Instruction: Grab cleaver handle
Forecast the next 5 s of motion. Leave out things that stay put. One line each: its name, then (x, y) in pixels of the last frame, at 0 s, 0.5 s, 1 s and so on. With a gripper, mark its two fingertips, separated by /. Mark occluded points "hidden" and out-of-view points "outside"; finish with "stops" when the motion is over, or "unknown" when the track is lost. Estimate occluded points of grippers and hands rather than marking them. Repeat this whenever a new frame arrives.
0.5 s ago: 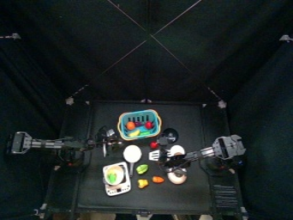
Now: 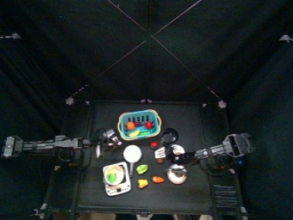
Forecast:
robot's left gripper: (116, 141)/(117, 149) (110, 138)/(111, 146) (107, 137)/(108, 146) (109, 138)/(110, 147) stops

